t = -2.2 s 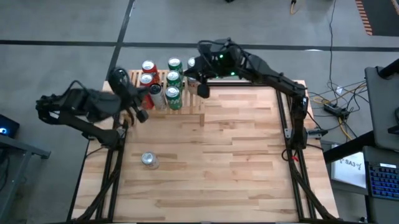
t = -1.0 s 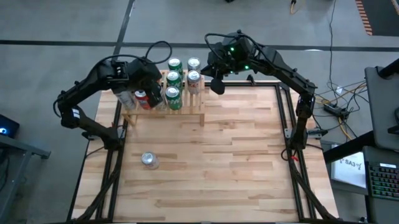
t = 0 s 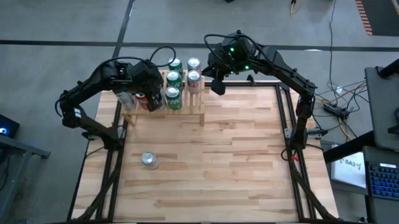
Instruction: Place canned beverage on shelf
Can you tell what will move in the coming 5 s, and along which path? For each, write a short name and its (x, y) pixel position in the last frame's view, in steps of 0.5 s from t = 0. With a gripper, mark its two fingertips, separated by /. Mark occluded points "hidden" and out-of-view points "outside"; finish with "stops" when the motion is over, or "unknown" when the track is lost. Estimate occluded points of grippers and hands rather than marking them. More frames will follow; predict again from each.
robot's left gripper: (157, 90)/(157, 90) (158, 90)/(158, 90) (158, 90)/(158, 90) (159, 86)/(159, 86) (160, 91)/(160, 91) (157, 92)/(157, 92) (153, 90)/(153, 90) (156, 93)/(156, 93) (155, 92)/(155, 92) (159, 99)/(159, 99) (160, 133)/(160, 133)
robot's right gripper: (202, 74)/(202, 74) (202, 74)/(202, 74) (202, 74)/(202, 74) (202, 74)/(202, 74) (202, 74)/(202, 74) (202, 74)/(202, 74) (202, 74)/(202, 74) (202, 74)/(202, 74) (202, 74)/(202, 74) (203, 78)/(203, 78) (197, 109)/(197, 108)

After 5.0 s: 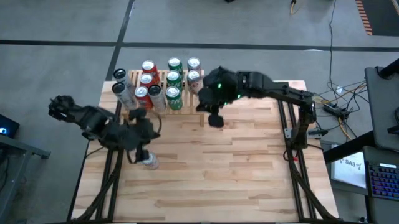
silver soda can: (150, 161) (150, 161) (150, 161) (150, 161) (152, 160) (157, 159) (157, 158) (160, 158) (162, 158) (166, 155) (179, 141)
robot's left gripper: (160, 133)/(160, 133) (148, 155)/(148, 155) (138, 162)/(138, 162) (137, 161)/(137, 161) (141, 162)/(141, 162) (150, 163)/(150, 163) (150, 161)/(150, 161) (153, 158)/(153, 158) (156, 160)/(156, 160) (156, 161)/(156, 161) (152, 165)/(152, 165)
robot's right gripper: (197, 109)/(197, 108) (184, 138)/(183, 137) (177, 146)/(177, 146) (171, 151)/(171, 150) (170, 155)/(170, 154) (165, 160)/(166, 151) (166, 164)/(166, 149) (161, 164)/(161, 149) (158, 163)/(159, 152) (161, 164)/(160, 151) (174, 150)/(173, 136)

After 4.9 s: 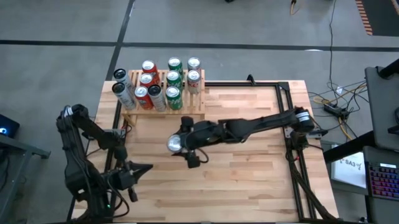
silver soda can: (176, 145) (190, 124) (193, 113) (195, 102) (196, 98) (195, 101) stops
robot's left gripper: (153, 165)/(153, 165) (151, 162)/(151, 162) (156, 146)/(156, 146) (158, 135)/(158, 135) (157, 136)/(157, 136) (154, 128)/(154, 128) stops
robot's right gripper: (171, 153)/(169, 139) (184, 132)/(184, 117) (190, 116)/(191, 103) (189, 105)/(192, 93) (190, 104)/(193, 92) (187, 105)/(191, 93) (188, 106)/(191, 95) (188, 106)/(191, 93) (186, 104)/(190, 90) (183, 93)/(187, 78) (190, 114)/(191, 100)

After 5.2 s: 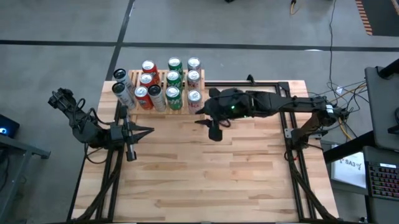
robot's left gripper: (154, 129)/(154, 129) (154, 129)/(154, 129) (154, 129)/(154, 129) (154, 129)/(154, 129) (154, 129)/(154, 129) (161, 151)/(161, 151) (162, 145)/(162, 145) (152, 146)/(152, 146) (155, 154)/(155, 154) (144, 151)/(144, 151) (150, 151)/(150, 151)
robot's right gripper: (194, 121)/(194, 113) (203, 114)/(203, 114) (199, 108)/(199, 108) (198, 103)/(198, 103) (198, 109)/(198, 109) (208, 130)/(208, 130) (221, 126)/(221, 126) (228, 125)/(228, 125) (237, 121)/(237, 121) (243, 120)/(243, 120) (243, 121)/(243, 121)

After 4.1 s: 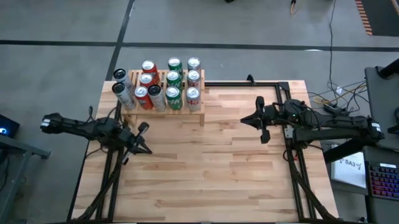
robot's right gripper: (239, 121)/(239, 121) (243, 119)/(243, 119) (243, 122)/(243, 122) (245, 126)/(245, 126) stops

